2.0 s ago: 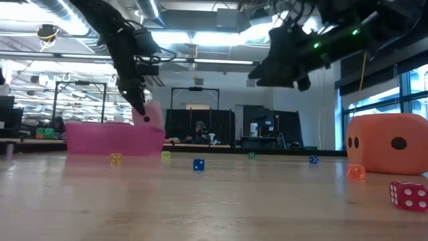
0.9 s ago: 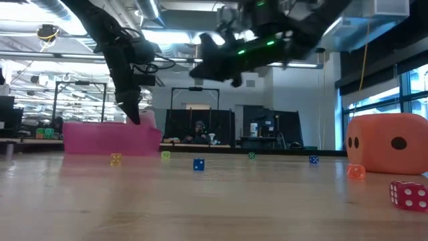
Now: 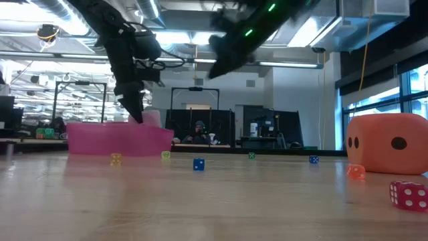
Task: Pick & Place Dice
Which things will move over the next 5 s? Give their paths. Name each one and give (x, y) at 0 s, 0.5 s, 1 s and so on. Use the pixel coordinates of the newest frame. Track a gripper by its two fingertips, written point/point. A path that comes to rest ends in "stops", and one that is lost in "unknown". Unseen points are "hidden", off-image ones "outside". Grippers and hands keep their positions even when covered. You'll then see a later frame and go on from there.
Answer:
pink plastic bin: (119, 139) (131, 140) (150, 140) (169, 141) (179, 141) (184, 141) (186, 141) stops
large pink foam die: (145, 127) (158, 134) (175, 136) (192, 135) (201, 137) (206, 135) (206, 133) (204, 131) (208, 128) (209, 127) (208, 132)
small yellow-green die: (166, 155) (169, 155) (173, 155) stops
robot's left gripper: (145, 117)/(142, 121) (163, 114)/(159, 116) (177, 129)/(172, 135) (193, 129)/(190, 135) (206, 124)/(204, 132) (209, 124)/(206, 130) (212, 121)/(209, 128) (205, 118)/(204, 128) (210, 116)/(209, 122) stops
robot's right gripper: (209, 78)/(209, 78) (294, 68)/(294, 68) (299, 66)/(299, 66) (299, 66)/(299, 66) (298, 68)/(298, 68) (298, 68)/(298, 68) (298, 68)/(298, 68) (269, 68)/(269, 68) (232, 64)/(232, 64) (209, 101)/(209, 101) (201, 109)/(201, 109)

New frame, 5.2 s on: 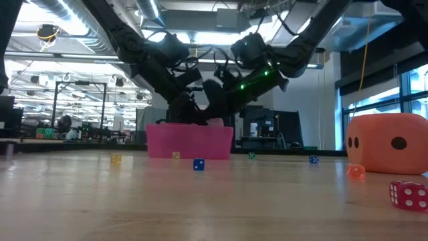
large pink foam die: (208, 134) (207, 137) (206, 141) stops
robot's left gripper: (209, 116)/(209, 123) (211, 114)/(210, 121) (208, 114)/(208, 123) (218, 117)/(210, 118) (209, 123)/(205, 122) (206, 122)/(205, 117) (202, 126)/(205, 127) (209, 109)/(210, 108) (214, 89)/(214, 86) (212, 94)/(210, 91) (210, 96)/(209, 95)
robot's right gripper: (202, 118)/(202, 118) (204, 122)/(205, 122) (216, 101)/(216, 101) (263, 69)/(263, 69) (268, 60)/(268, 60) (268, 60)/(268, 60) (268, 60)/(268, 60) (272, 57)/(272, 57) (293, 82)/(298, 80) (321, 104)/(335, 97) (369, 106)/(388, 98)

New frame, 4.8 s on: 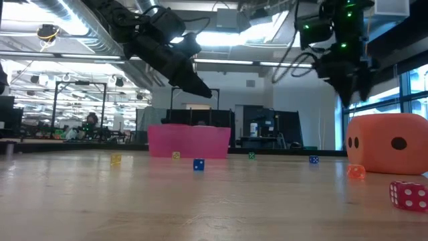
robot's right gripper: (346, 108)/(364, 102) (365, 107)/(386, 100) (390, 125)/(410, 115) (374, 131)/(389, 125) (369, 131)/(382, 127) (371, 132)/(384, 126) (384, 130)/(393, 121) (372, 122)/(380, 114) (369, 123)/(387, 115) (365, 124)/(393, 115) (368, 133)/(397, 124)

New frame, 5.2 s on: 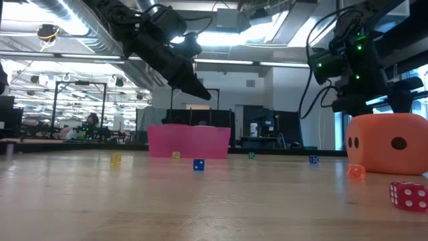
large orange foam die: hidden hidden hidden hidden hidden (354, 138) (337, 138) (291, 127) (237, 112) (212, 111) (207, 118)
robot's left gripper: (210, 98)/(208, 96) (210, 98)/(208, 96) (210, 98)/(208, 96) (210, 98)/(208, 96) (210, 98)/(208, 96) (211, 96)/(211, 93) (212, 96)/(212, 93) (212, 96)/(212, 93) (205, 83)/(209, 83) (195, 66)/(198, 63) (192, 90)/(197, 92)
robot's right gripper: (374, 136)/(404, 126) (374, 136)/(403, 126) (379, 134)/(397, 129) (381, 134)/(392, 130) (378, 131)/(383, 128) (356, 122)/(361, 120) (338, 122)/(343, 121) (287, 109)/(290, 111) (247, 96)/(249, 99) (223, 88)/(225, 91) (216, 105)/(219, 107)

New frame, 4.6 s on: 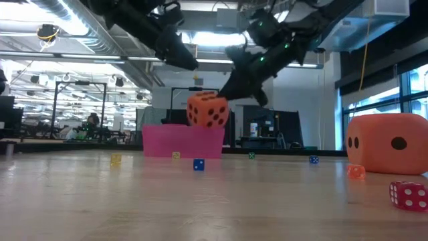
pink plastic bin: (183, 141) (189, 141) (199, 141) (194, 141) stops
large orange foam die: (207, 111) (207, 120) (207, 123) (210, 125) (210, 131) (209, 137) stops
robot's left gripper: (195, 68)/(198, 66) (192, 96)/(198, 99) (197, 103)/(204, 108) (196, 103)/(203, 108) (195, 106)/(202, 111) (195, 112)/(201, 117) stops
robot's right gripper: (219, 96)/(221, 99) (218, 106)/(221, 108) (219, 115)/(222, 118) (222, 118)/(226, 121) (222, 120)/(231, 126) (222, 120)/(231, 124) (246, 108)/(253, 112) (261, 79)/(269, 86) (271, 79)/(280, 89) (322, 92)/(313, 96) (371, 90)/(345, 93)

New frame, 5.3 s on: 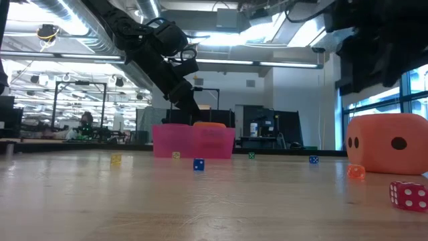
large orange foam die: (389, 143) (389, 143) (389, 143) (389, 143) (389, 143) (389, 143) (389, 142) (387, 140) (384, 138) (382, 137) (381, 137)
robot's right gripper: (387, 87)/(357, 92) (396, 98)/(364, 103) (388, 99)/(361, 104) (394, 110)/(367, 114) (395, 108)/(368, 115) (392, 110)/(368, 115) (397, 113)/(372, 119) (397, 119)/(371, 123) (388, 127)/(366, 129) (381, 128)/(366, 129) (373, 122)/(361, 124)

